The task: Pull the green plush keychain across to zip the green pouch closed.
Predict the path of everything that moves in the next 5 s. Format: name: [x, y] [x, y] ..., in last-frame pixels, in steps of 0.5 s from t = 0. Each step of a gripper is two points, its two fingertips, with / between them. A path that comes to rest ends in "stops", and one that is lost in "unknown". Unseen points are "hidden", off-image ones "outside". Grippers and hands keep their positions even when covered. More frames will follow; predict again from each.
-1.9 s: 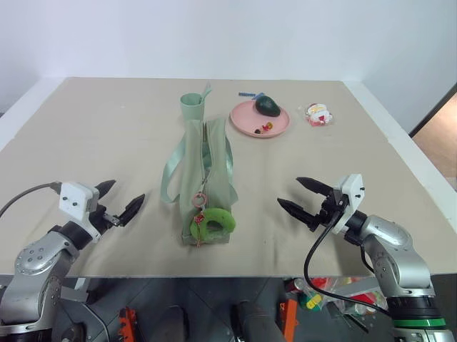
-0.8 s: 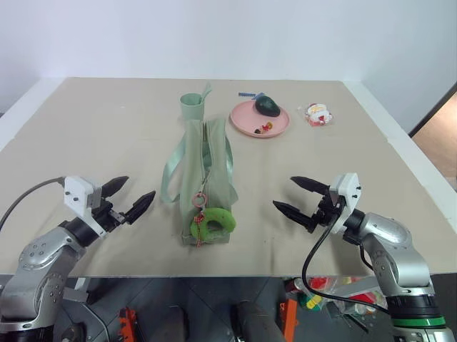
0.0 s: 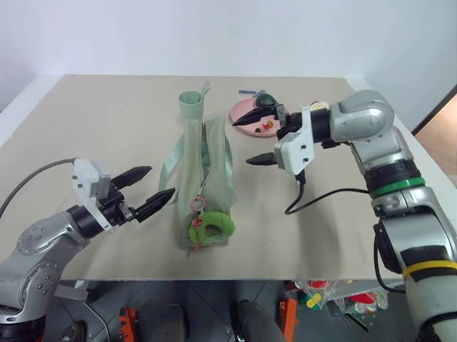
green zippered pouch: [205, 182] [205, 182] [205, 182] [207, 181] [222, 166] [243, 156] [250, 157] stops
green plush keychain: [211, 227] [210, 225] [211, 224] [215, 219] [219, 200] [223, 180] [223, 180] [222, 183] [222, 183] [222, 182] [213, 182]
left gripper: [152, 167]/[176, 189] [144, 163]/[169, 182] [157, 163]/[178, 186] [176, 169]/[192, 201] [179, 171]/[194, 203] [179, 170]/[195, 201] [183, 167]/[199, 198] [188, 165]/[204, 196] [191, 166]/[207, 197] [191, 162]/[208, 193] [192, 161]/[209, 192]
right gripper: [233, 125]/[246, 162] [209, 135]/[231, 159] [213, 149]/[220, 155] [220, 151]/[223, 153] [240, 141]/[242, 142] [266, 130]/[269, 132] [274, 122]/[280, 141] [279, 117]/[287, 152] [284, 115]/[286, 147] [286, 125]/[284, 138] [285, 127]/[284, 135]

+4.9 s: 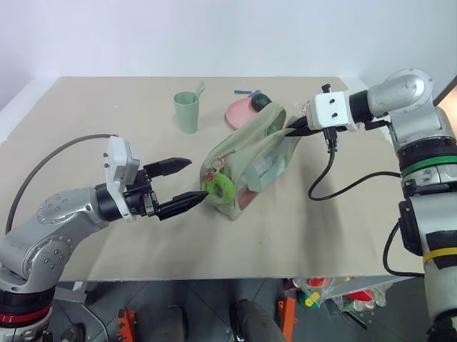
green zippered pouch: [249, 159] [243, 153] [241, 145] [240, 151] [240, 158] [238, 161] [234, 163] [230, 164] [229, 166] stops
green plush keychain: [218, 186] [193, 165] [181, 145] [181, 152] [181, 158] [180, 159] [175, 154] [170, 149] [168, 153] [166, 157] [165, 157]
left gripper: [192, 161]/[209, 192] [192, 161]/[208, 192] [190, 160]/[206, 192] [191, 160]/[208, 192] [192, 159]/[209, 192] [192, 157]/[209, 190] [188, 154]/[206, 186] [184, 151]/[204, 182] [156, 143]/[180, 169] [142, 149]/[165, 164] [155, 159]/[165, 165]
right gripper: [286, 128]/[285, 135] [283, 123]/[280, 132] [280, 122]/[276, 132] [286, 123]/[277, 140] [291, 124]/[279, 148] [292, 130]/[278, 153] [289, 138]/[278, 153] [285, 146]/[277, 154] [284, 151]/[277, 158] [284, 154]/[276, 161] [283, 155]/[275, 162]

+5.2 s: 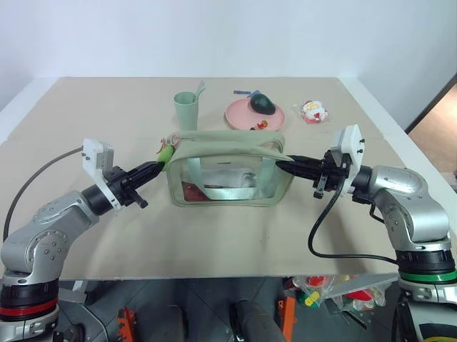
green zippered pouch: [228, 168] [228, 168] [227, 168] [226, 168] [226, 169] [229, 169] [235, 167] [237, 167] [242, 164] [245, 160] [244, 159]
green plush keychain: [165, 157] [185, 146] [205, 135] [204, 133] [205, 133] [208, 133] [214, 131] [214, 131] [216, 115] [296, 104] [316, 155]
left gripper: [162, 162]/[165, 164] [179, 150]/[187, 160] [196, 138]/[208, 157] [161, 149]/[181, 172] [174, 160]/[180, 166] [179, 162]/[183, 165] [186, 160]/[189, 163] [186, 158]/[190, 162] [192, 156]/[195, 159] [194, 150]/[196, 152] [194, 148]/[196, 151]
right gripper: [283, 156]/[275, 162] [281, 156]/[274, 163] [280, 157]/[272, 164] [279, 155]/[271, 162] [279, 156]/[271, 163] [298, 142]/[289, 167] [228, 109]/[218, 145] [215, 123]/[208, 144] [216, 113]/[210, 123] [298, 96]/[293, 103] [314, 150]/[311, 153]

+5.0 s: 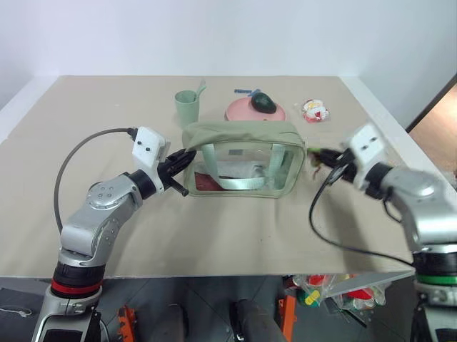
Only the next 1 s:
green plush keychain: [316, 155] [302, 176] [300, 187]
left gripper: [194, 148]/[196, 151] [196, 150]/[199, 153] [169, 138]/[191, 162]
right gripper: [314, 150]/[311, 153] [301, 168]/[299, 172] [328, 134]/[305, 155]

